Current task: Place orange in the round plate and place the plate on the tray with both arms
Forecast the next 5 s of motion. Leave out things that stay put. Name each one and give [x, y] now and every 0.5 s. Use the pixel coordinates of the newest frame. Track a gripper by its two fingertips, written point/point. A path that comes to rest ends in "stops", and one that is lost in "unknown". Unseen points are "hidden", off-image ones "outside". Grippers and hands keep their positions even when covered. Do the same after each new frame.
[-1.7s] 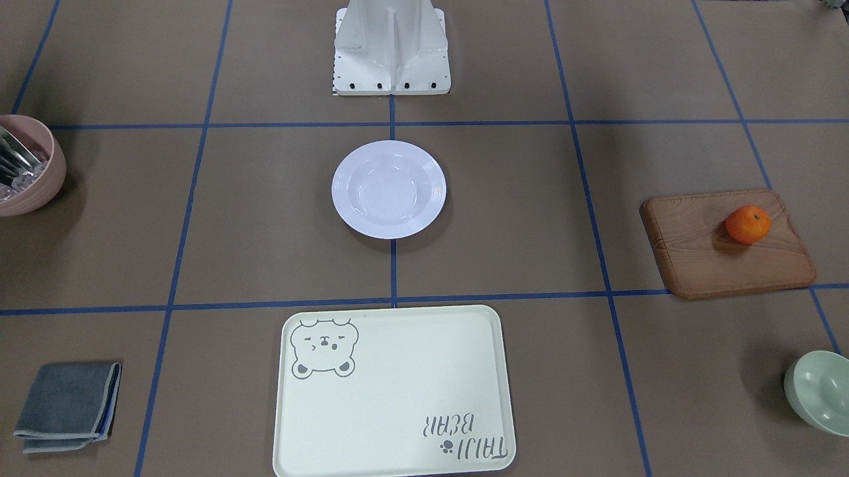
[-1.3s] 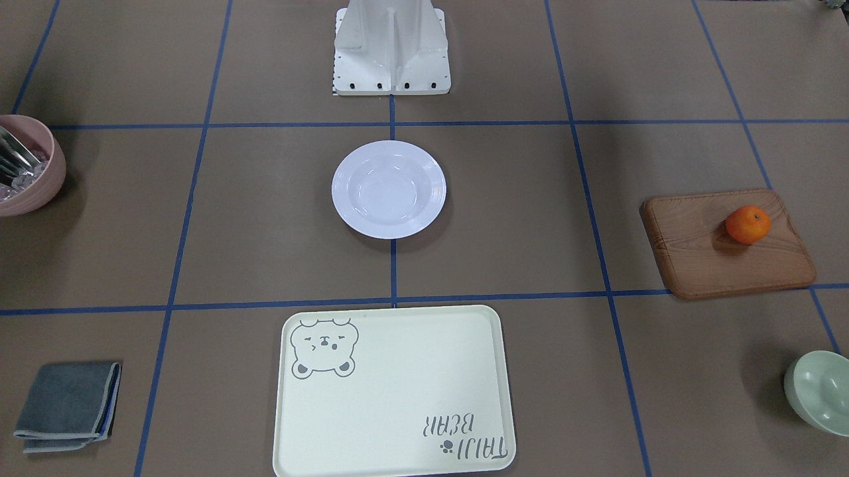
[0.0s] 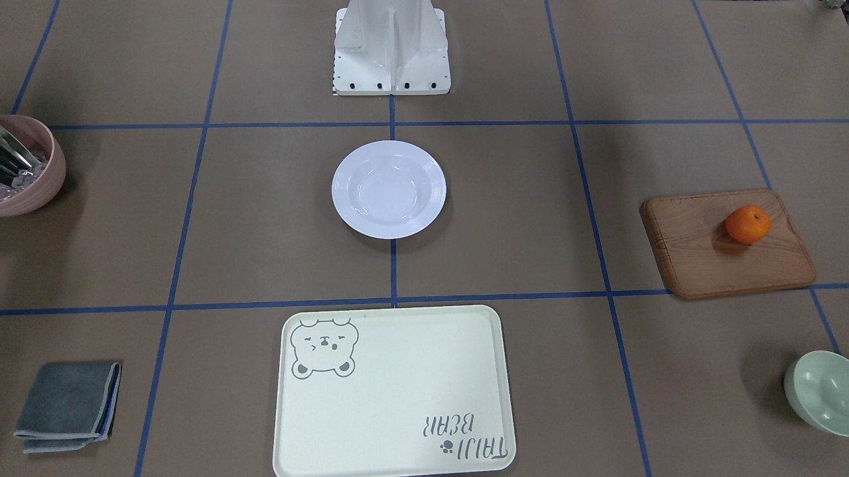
orange: [747, 225] [747, 225] [747, 225] [747, 225] [747, 225] [747, 225] [746, 226] [746, 226] [666, 220] [568, 212] [477, 201]
robot's left gripper: outside outside outside/[818, 222] [812, 236]/[766, 222] [796, 231]/[751, 216] [785, 229]/[740, 215] [776, 231]/[733, 218] [762, 232]/[728, 220] [736, 241]/[700, 229] [643, 246]/[604, 239] [488, 197]/[449, 198]
robot's right gripper: outside outside [24, 201]/outside [79, 203]/[27, 211] [84, 204]/[32, 211] [84, 205]/[32, 212] [83, 206]/[32, 212] [83, 206]/[32, 212] [97, 206]/[47, 213] [151, 212]/[106, 213] [201, 200]/[166, 201]

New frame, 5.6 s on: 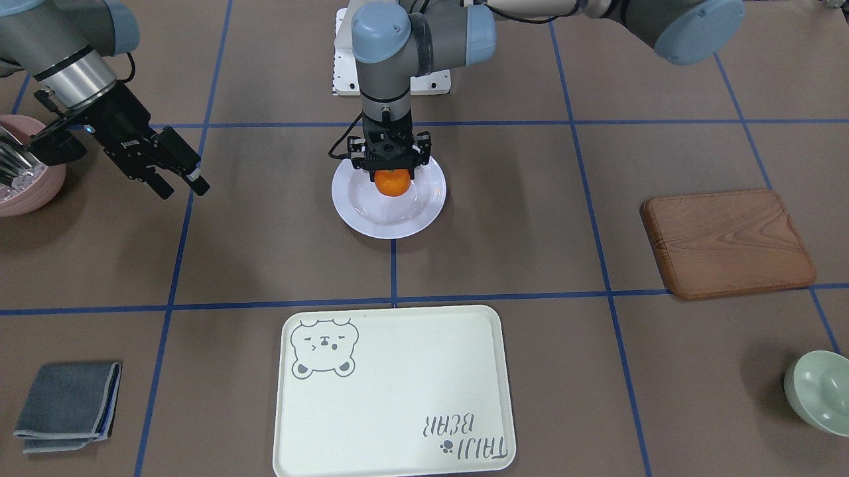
orange: [391, 178] [385, 183] [385, 183] [385, 183] [385, 183] [385, 183] [385, 183] [386, 184] [390, 187] [395, 191] [402, 197]
robot's left gripper: [410, 180]/[375, 181] [402, 189]/[366, 189] [419, 184]/[372, 182] [581, 216]/[525, 210] outside/[778, 238] outside outside outside stops
robot's right gripper: [204, 192]/[171, 196] [206, 191]/[173, 195] [215, 188]/[182, 193] [242, 183]/[213, 184] [283, 161]/[259, 161] [308, 142]/[286, 144] [352, 133]/[334, 135] [364, 144]/[351, 145] [362, 164]/[354, 163] [373, 177]/[368, 177] [377, 167]/[375, 167]

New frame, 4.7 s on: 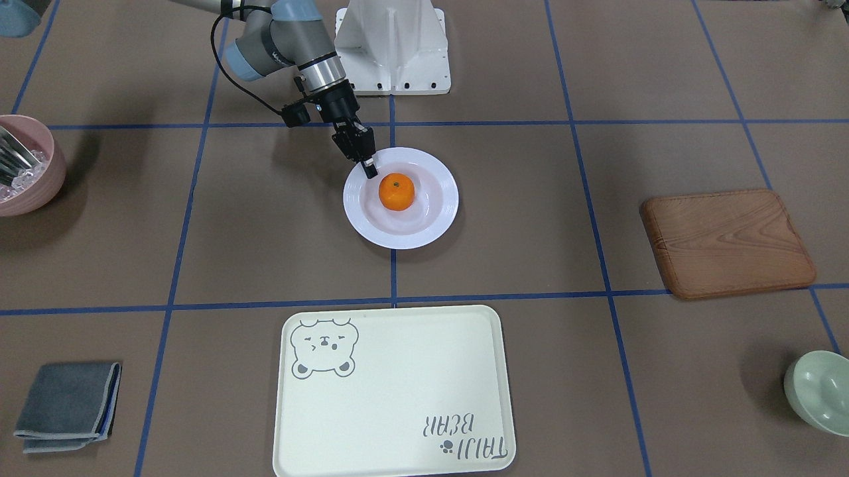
orange: [397, 192] [408, 202] [419, 213] [416, 274] [409, 356] [402, 428] [404, 418] [406, 408] stops
white round plate: [401, 197] [405, 198] [409, 199] [407, 254] [403, 333] [400, 403] [403, 397] stops
robot's right gripper: [375, 174]/[371, 174] [377, 166]/[376, 166] [376, 165]/[375, 165] [373, 197]/[373, 197] [380, 308]/[379, 307] [382, 357]/[381, 356] [390, 340]/[388, 338] [384, 296]/[359, 288] [344, 298]/[299, 290] [223, 300]/[164, 301] [35, 265]/outside

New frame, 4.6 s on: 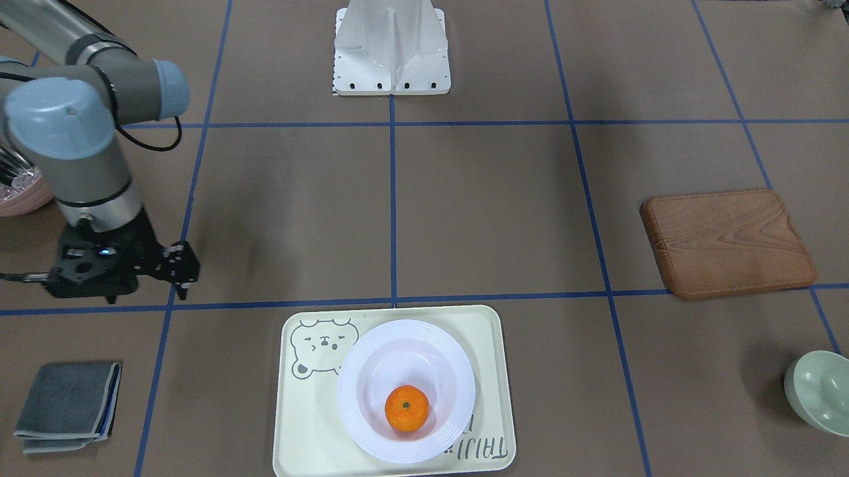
robot's right gripper: [190, 296]/[127, 299] outside outside outside outside outside outside outside outside outside outside

